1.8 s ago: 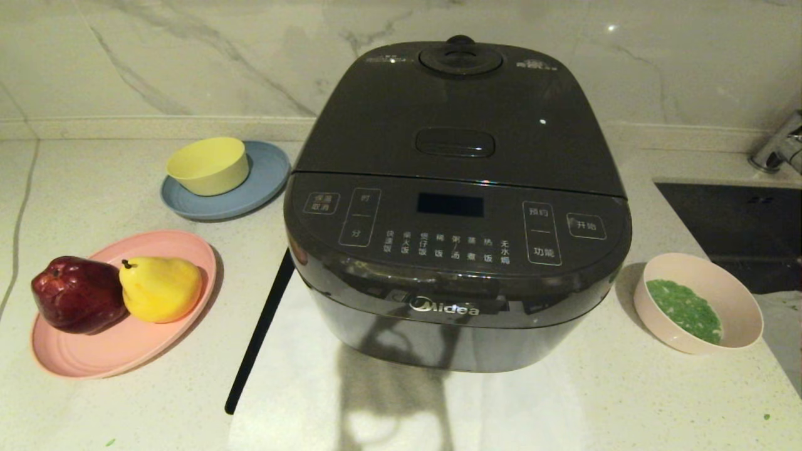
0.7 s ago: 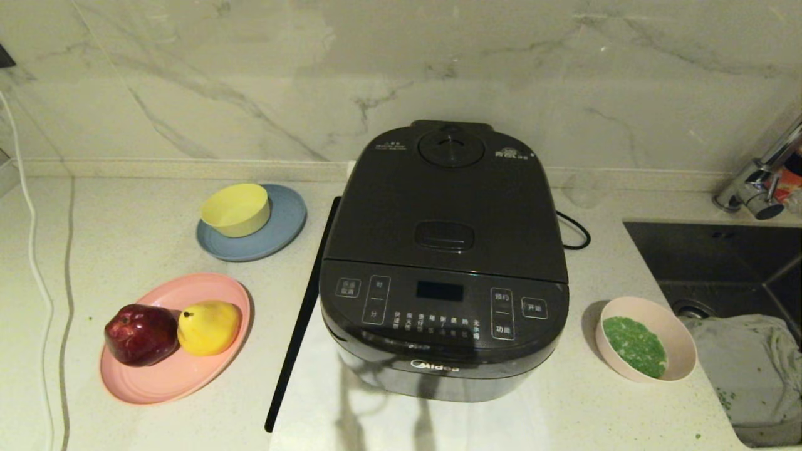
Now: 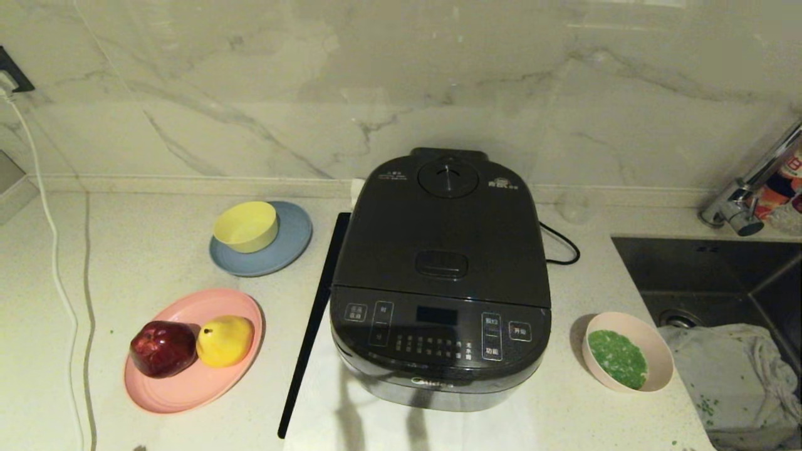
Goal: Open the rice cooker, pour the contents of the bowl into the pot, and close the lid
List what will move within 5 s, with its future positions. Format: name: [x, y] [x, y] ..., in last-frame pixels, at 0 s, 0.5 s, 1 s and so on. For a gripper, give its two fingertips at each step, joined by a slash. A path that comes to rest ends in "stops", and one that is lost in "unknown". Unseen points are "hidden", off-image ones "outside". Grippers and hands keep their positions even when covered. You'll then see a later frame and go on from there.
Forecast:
left gripper: outside outside outside outside outside outside [188, 153]/[189, 160] [314, 186]/[315, 194] [392, 224]/[392, 230] [413, 242]/[413, 248] [423, 254]/[423, 260]

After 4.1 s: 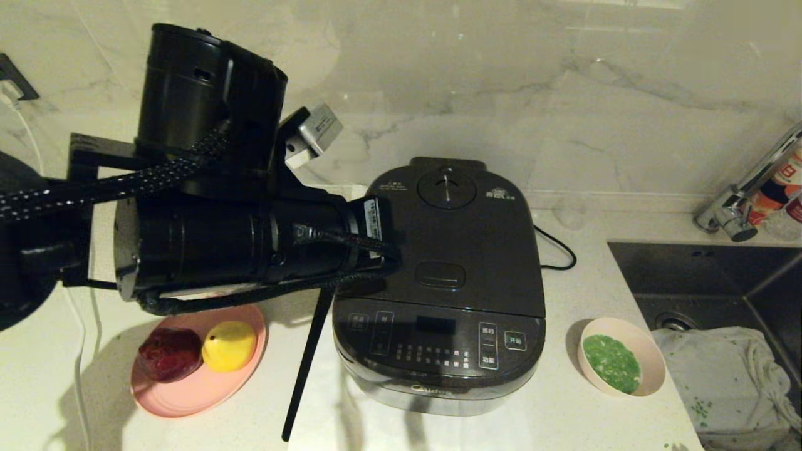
black rice cooker lid: [442, 237] [442, 237] [442, 237] [442, 237] [442, 237] [443, 236] [451, 188] [459, 126] [462, 101] stops
left gripper: [406, 233]/[406, 239] [416, 245]/[416, 251] [426, 257]/[426, 263] [434, 267]/[434, 274] [435, 270]/[435, 276] [435, 267]/[435, 273] [400, 183]/[401, 190] [352, 156]/[354, 165] [329, 216]/[330, 225] [388, 194]/[390, 201] [444, 162]/[447, 168]

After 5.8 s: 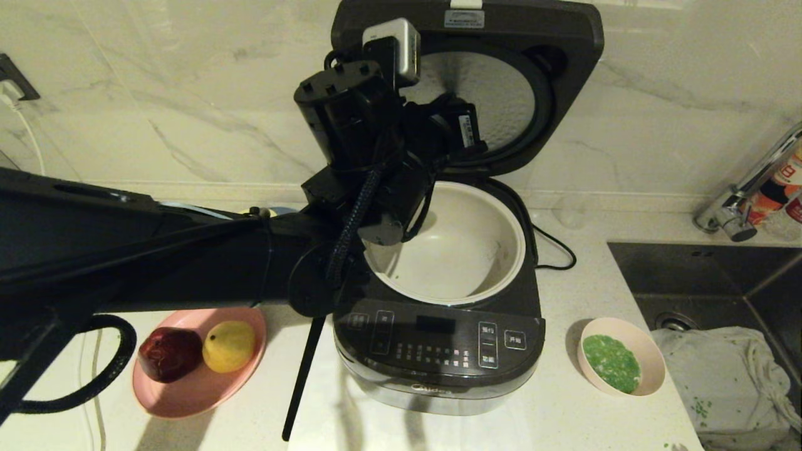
left gripper: [470, 125]/[472, 130] [460, 96]/[463, 101] [434, 86]/[438, 92] [401, 86]/[404, 93] [311, 93]/[313, 101] outside outside outside outside outside outside

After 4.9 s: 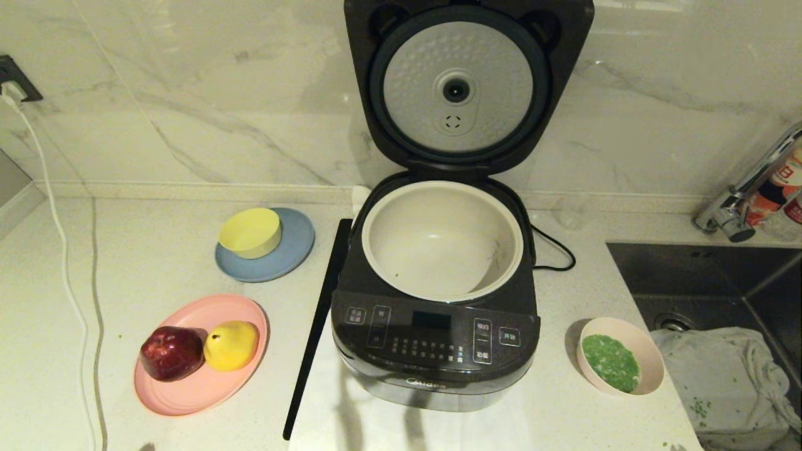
right gripper: outside outside outside [738, 365]/[737, 371] [715, 350]/[715, 357] [722, 333]/[721, 339] [742, 309]/[741, 316] [741, 283]/[740, 289] [737, 267]/[736, 274] [735, 251]/[735, 257] [733, 234]/[733, 241]

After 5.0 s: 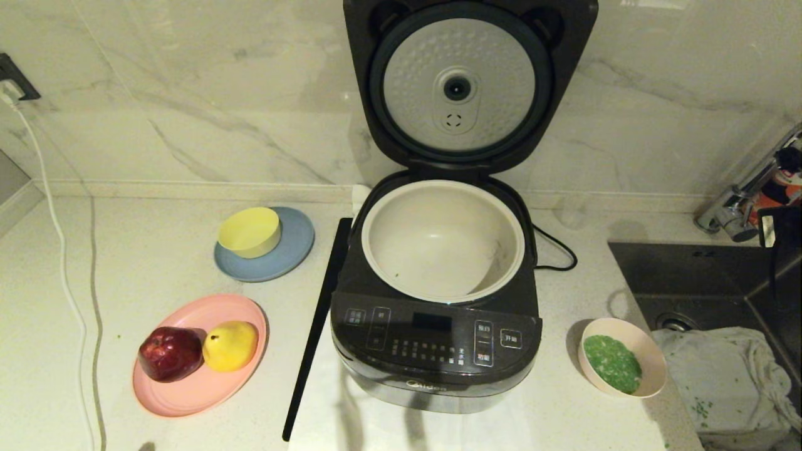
right gripper: [733, 234]/[733, 241] [749, 218]/[749, 224] [744, 221]/[744, 228] [735, 222]/[735, 228] [729, 220]/[729, 226] [724, 219]/[724, 225] [724, 219]/[724, 225] [726, 225]/[726, 231] [726, 232]/[726, 238] [725, 222]/[725, 228] [711, 247]/[711, 253]

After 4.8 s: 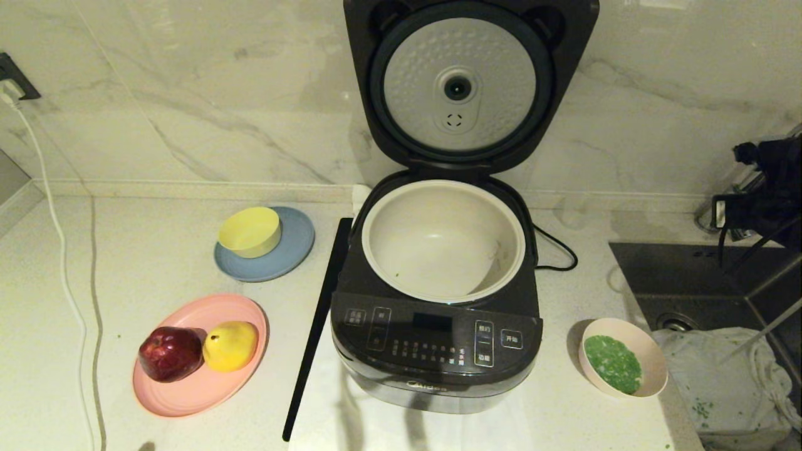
pink bowl with green grains: [622, 357] [622, 357] [622, 357] [622, 357] [622, 357] [622, 357] [622, 357] [622, 357] [622, 357] [630, 350] [639, 341]
right gripper: [717, 218]/[717, 224] [703, 291]/[703, 297] [686, 330]/[686, 336] [659, 344]/[664, 348] [644, 347]/[654, 352] [632, 347]/[648, 355] [620, 348]/[643, 360] [624, 351]/[643, 361] [628, 353]/[643, 363] [638, 354]/[643, 358] [654, 346]/[659, 350]

